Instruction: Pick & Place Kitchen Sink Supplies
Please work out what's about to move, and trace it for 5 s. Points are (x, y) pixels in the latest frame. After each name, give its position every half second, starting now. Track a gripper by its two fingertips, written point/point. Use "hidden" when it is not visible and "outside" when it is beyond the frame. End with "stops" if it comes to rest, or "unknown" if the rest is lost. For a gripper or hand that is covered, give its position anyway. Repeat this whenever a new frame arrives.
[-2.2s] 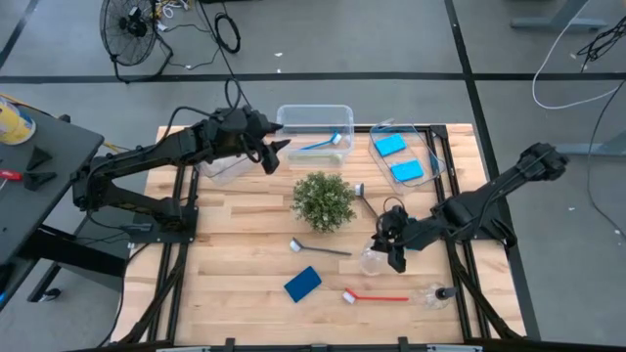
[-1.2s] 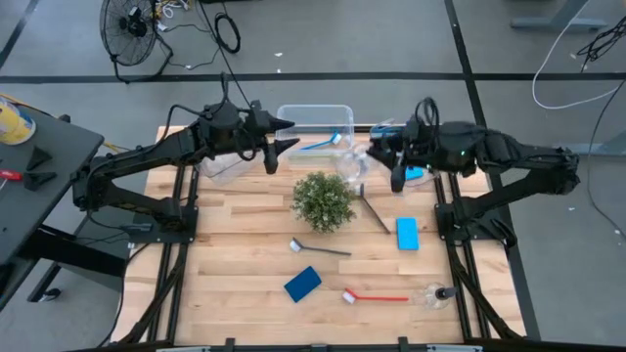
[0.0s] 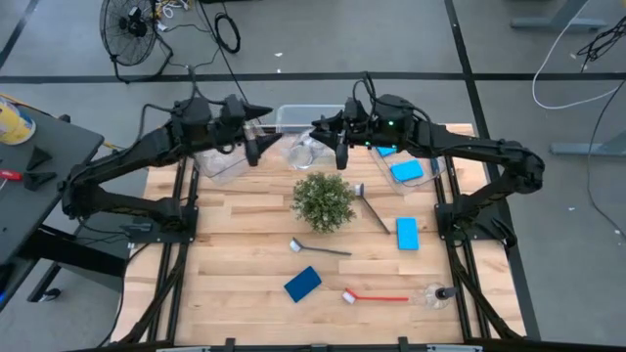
clear soap dispenser with black pump: (307, 148) (295, 154) (294, 155) (337, 169) (374, 198) (375, 230) (373, 241) (371, 248) (370, 243) (370, 240) (370, 238)
robot's left gripper: (273, 111)/(284, 135) (255, 106)/(267, 129) (262, 113)/(273, 135) stops
robot's right gripper: (310, 134)/(312, 126) (293, 140)/(294, 133) (295, 142)/(296, 134) (340, 149)/(340, 140) (374, 185)/(372, 177) (366, 221)/(364, 213) (364, 230)/(365, 222) (363, 236)/(364, 229) (364, 236)/(365, 227) (366, 240)/(366, 225) (375, 236)/(375, 219)

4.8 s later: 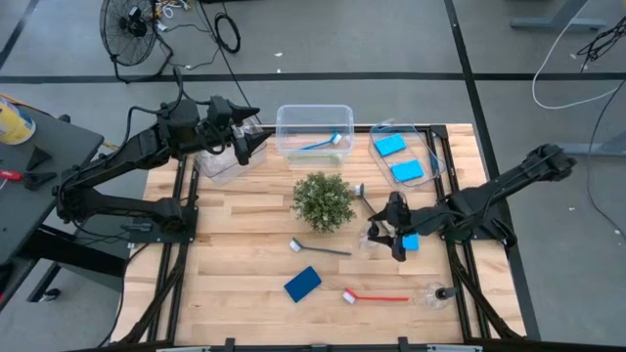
robot's right gripper: (368, 238)/(368, 220) (388, 226)/(387, 208) (389, 227)/(384, 207) (383, 229)/(376, 211) (377, 226)/(378, 207) (374, 244)/(377, 226) (368, 240)/(377, 225) (370, 238)/(379, 222) (368, 232)/(377, 218) (370, 231)/(373, 226) (371, 225)/(374, 220)

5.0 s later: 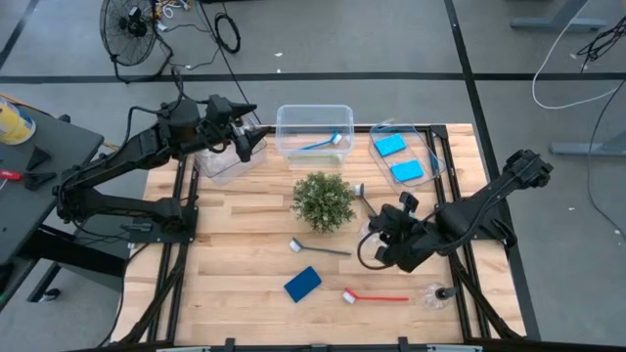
clear soap dispenser with black pump: (373, 233) (357, 198) (342, 163) (317, 147) (295, 137) (292, 141) (290, 144) (289, 145) (289, 147) (285, 149) (269, 145)
robot's left gripper: (257, 107)/(271, 127) (263, 111)/(274, 132) (267, 111)/(274, 135) (266, 110)/(274, 133) (264, 110)/(274, 132) (279, 119)/(289, 140) (290, 120)/(299, 142) (294, 124)/(301, 142) (296, 128)/(300, 137) (296, 128)/(299, 136) (271, 121)/(276, 129)
robot's right gripper: (371, 225)/(374, 220) (374, 194)/(376, 188) (356, 153)/(358, 146) (333, 128)/(336, 121) (299, 124)/(300, 117) (288, 130)/(289, 123) (289, 131)/(290, 125) (289, 131)/(290, 125) (290, 132)/(291, 126) (286, 131)/(289, 115) (294, 118)/(301, 92)

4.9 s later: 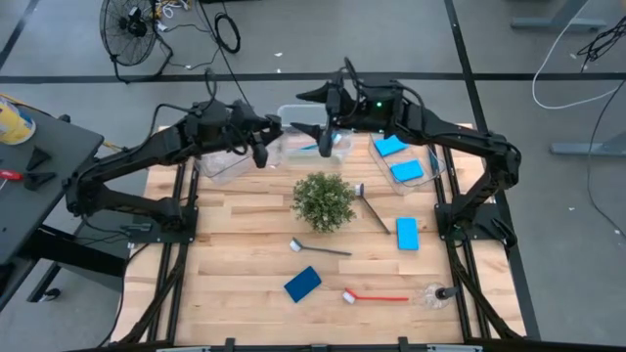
clear soap dispenser with black pump: (272, 146) (257, 141) (247, 137) (242, 135) (241, 133) (245, 133) (250, 135) stops
robot's left gripper: (279, 123)/(283, 131) (250, 113)/(257, 120) (246, 115)/(253, 121) (239, 117)/(247, 121) (237, 123)/(245, 127) (242, 127)/(249, 131) (240, 129)/(248, 132) (235, 131)/(243, 135) (231, 130)/(240, 133) (233, 131)/(241, 134) (236, 133)/(244, 137)
robot's right gripper: (292, 122)/(298, 97) (297, 115)/(305, 90) stops

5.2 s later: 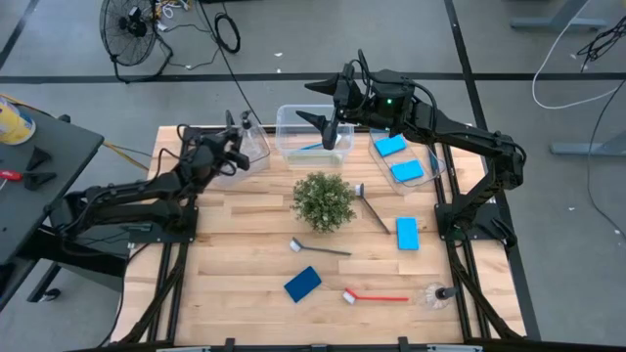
robot's left gripper: (234, 132)/(243, 136) (235, 136)/(243, 139) (235, 136)/(243, 140) (229, 139)/(237, 143) (225, 144)/(233, 149) (224, 144)/(233, 148) (223, 139)/(239, 147) (220, 115)/(237, 126) (229, 119)/(242, 131) (250, 133)/(261, 147) (254, 135)/(265, 151)
robot's right gripper: (297, 111)/(305, 87) (297, 111)/(305, 87) (297, 111)/(305, 87) (297, 111)/(305, 87) (297, 111)/(305, 86) (297, 111)/(305, 86) (297, 111)/(305, 86) (298, 118)/(305, 94) (304, 138)/(307, 114) (309, 146)/(312, 123) (320, 155)/(321, 131)

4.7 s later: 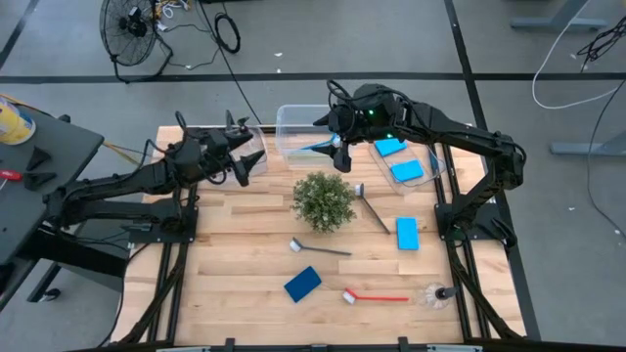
robot's left gripper: (254, 136)/(265, 151) (246, 121)/(259, 137) (247, 119)/(258, 136) (249, 122)/(259, 139) (250, 126)/(260, 143) (262, 137)/(270, 156) (277, 152)/(283, 172) (283, 157)/(288, 177) stops
robot's right gripper: (312, 150)/(314, 126) (329, 154)/(330, 129) (359, 160)/(359, 135) (375, 184)/(372, 159) (375, 188)/(373, 163) (374, 188)/(373, 163) (385, 199)/(383, 175) (404, 226)/(392, 203) (431, 271)/(412, 249) (462, 319)/(440, 295) (450, 322)/(433, 297)

